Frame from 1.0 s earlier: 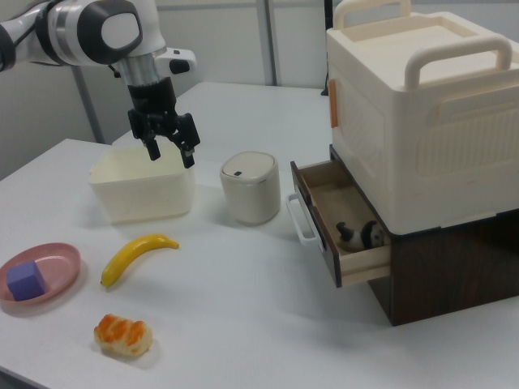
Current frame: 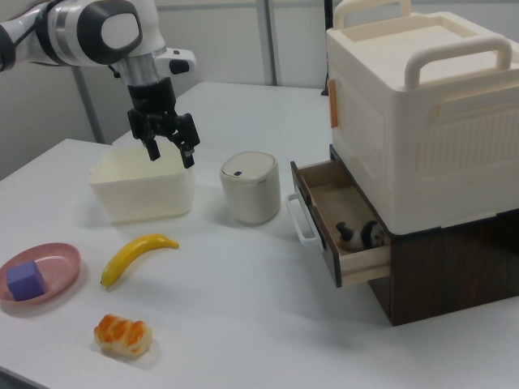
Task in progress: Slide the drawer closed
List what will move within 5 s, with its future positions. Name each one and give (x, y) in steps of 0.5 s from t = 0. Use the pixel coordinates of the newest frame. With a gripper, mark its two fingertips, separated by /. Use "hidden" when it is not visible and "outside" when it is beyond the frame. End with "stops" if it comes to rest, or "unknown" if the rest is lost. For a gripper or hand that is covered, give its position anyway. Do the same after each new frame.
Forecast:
wooden drawer with white handle: (339, 219) (339, 219) (339, 219) (339, 219) (339, 219) (339, 219) (339, 219) (339, 219) (345, 218) (355, 216) (368, 214)
panda toy: (361, 236) (361, 236) (361, 236) (361, 236) (361, 236) (361, 236) (361, 236) (361, 236) (368, 235) (375, 233) hidden
gripper: (189, 166)/(158, 159) (189, 166)/(158, 159) (189, 166)/(158, 159) (186, 168)/(162, 164) (175, 169)/(175, 169) (207, 180)/(207, 180) (248, 211)/(248, 211) (279, 232)/(279, 231) (294, 236)/(294, 236) (312, 235)/(312, 234) (335, 230)/(335, 230)

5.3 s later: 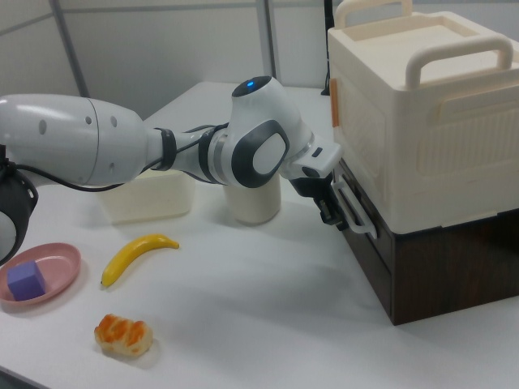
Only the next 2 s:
gripper: (345, 227)/(345, 227) (341, 235)/(341, 235) (276, 212)/(276, 212) (239, 188)/(238, 188) (205, 174)/(196, 171)

